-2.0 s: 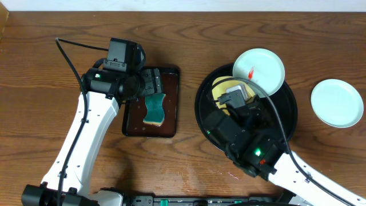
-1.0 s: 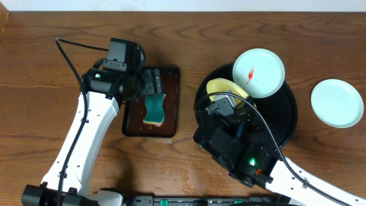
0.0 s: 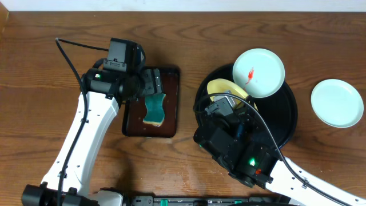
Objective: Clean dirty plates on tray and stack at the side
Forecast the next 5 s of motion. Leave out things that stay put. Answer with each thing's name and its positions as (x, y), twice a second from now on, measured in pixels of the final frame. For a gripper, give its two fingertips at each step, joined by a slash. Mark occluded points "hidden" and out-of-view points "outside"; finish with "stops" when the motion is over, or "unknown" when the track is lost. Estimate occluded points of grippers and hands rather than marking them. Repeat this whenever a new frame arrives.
yellow plate: (232, 98) (230, 97) (260, 96) (316, 96) (338, 100) stops
pale green plate: (259, 73) (259, 73) (259, 73) (259, 73) (259, 73) (259, 73) (259, 73) (258, 79) (239, 107) (236, 115) (236, 116)
robot's left gripper: (136, 87)/(160, 83) (136, 87)/(160, 83) (136, 87)/(160, 83) (137, 87)/(161, 83) (137, 87)/(161, 83) (137, 87)/(161, 83) (137, 87)/(161, 83) (137, 87)/(161, 83) (137, 87)/(161, 83) (137, 87)/(161, 83) (143, 107)/(156, 104)
robot's right gripper: (250, 98)/(250, 98) (249, 97)/(249, 97) (264, 92)/(264, 92) (340, 101)/(340, 101) (360, 117)/(363, 127) (289, 69)/(306, 73) (279, 71)/(292, 71) (283, 80)/(283, 80) (262, 107)/(262, 107) (261, 118)/(267, 118) (255, 104)/(263, 104)

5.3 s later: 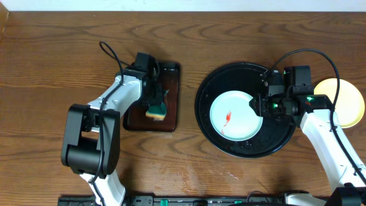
green and yellow sponge: (157, 105) (157, 106) (157, 110) (158, 112) (189, 89) (230, 110) (229, 111) stops
dark rectangular water tray: (152, 97) (151, 96) (151, 100) (149, 104) stops
robot's left gripper: (152, 101)/(157, 100) (146, 108)/(156, 107) (152, 112)/(159, 112) (153, 112)/(155, 112) (191, 89)/(192, 89) (231, 113)/(232, 113) (227, 117)/(228, 117) (226, 116)/(229, 116) (220, 117)/(229, 118) (221, 114)/(229, 116) (219, 113)/(220, 113)
robot's right gripper: (250, 103)/(258, 103) (249, 105)/(256, 104) (251, 104)/(260, 104) (256, 106)/(264, 107) (253, 113)/(257, 114) (258, 112)/(267, 113) (261, 114)/(265, 115) (260, 113)/(260, 113) stops

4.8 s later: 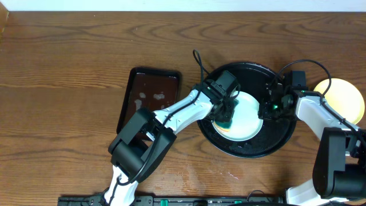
pale green plate: (237, 116) (236, 114) (236, 114) (234, 112) (232, 110) (232, 110) (232, 110) (231, 109) (236, 107) (240, 105) (242, 105)
green and yellow sponge: (225, 115) (230, 109) (241, 117) (231, 111) (223, 105) (237, 113) (225, 113) (199, 100) (177, 103) (154, 106) (150, 106)
robot's left gripper: (222, 116)/(223, 116) (232, 111)/(233, 111) (243, 121)/(244, 122) (215, 113)/(216, 113) (220, 105)/(222, 105) (237, 118)/(238, 118) (216, 113)/(217, 113) (194, 91)/(195, 91) (152, 91)/(153, 91) (141, 98)/(155, 97) (132, 88)/(156, 84)
robot's right gripper: (259, 113)/(259, 113) (259, 113)/(259, 113) (259, 113)/(259, 113) (257, 113)/(257, 113) (255, 113)/(255, 113) (256, 113)/(256, 113) (256, 113)/(256, 113) (255, 113)/(255, 113) (254, 112)/(254, 112) (266, 104)/(266, 104) (265, 101)/(265, 101)

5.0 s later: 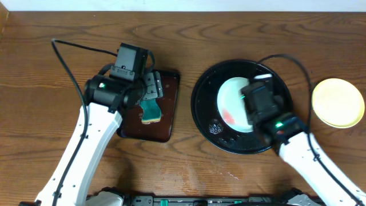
pale green plate: (242, 105) (233, 101) (226, 99) (228, 96) (230, 94) (233, 94) (251, 90) (291, 93) (338, 102) stops
robot's right gripper: (265, 101)/(265, 101) (257, 95)/(257, 95) (247, 97)/(247, 97) (251, 94)/(251, 94) (252, 94)/(252, 94) (255, 93)/(255, 93) (272, 91)/(272, 91) (356, 110)/(356, 110) (352, 101)/(358, 120) (285, 76)/(306, 84) (264, 90)/(287, 92)

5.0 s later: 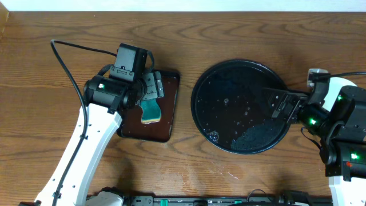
robot's left gripper: (131, 88)/(157, 84) (132, 88)/(157, 84) (132, 88)/(157, 84) (132, 88)/(157, 84) (132, 88)/(157, 84) (132, 88)/(157, 84) (132, 88)/(157, 84) (132, 88)/(157, 84) (127, 90)/(153, 85) (87, 92)/(111, 83) (95, 122)/(118, 116)
robot's right gripper: (264, 90)/(287, 92) (261, 103)/(287, 98) (256, 120)/(285, 111) (254, 122)/(283, 115) (258, 118)/(290, 110) (259, 118)/(290, 109) (257, 120)/(288, 112) (255, 122)/(285, 115) stops

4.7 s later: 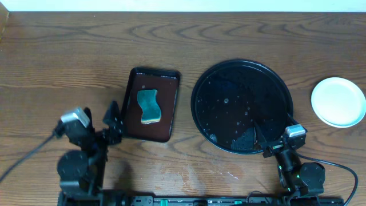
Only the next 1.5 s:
robot's left gripper: (88, 108)/(113, 101) (100, 122)/(122, 116) stops

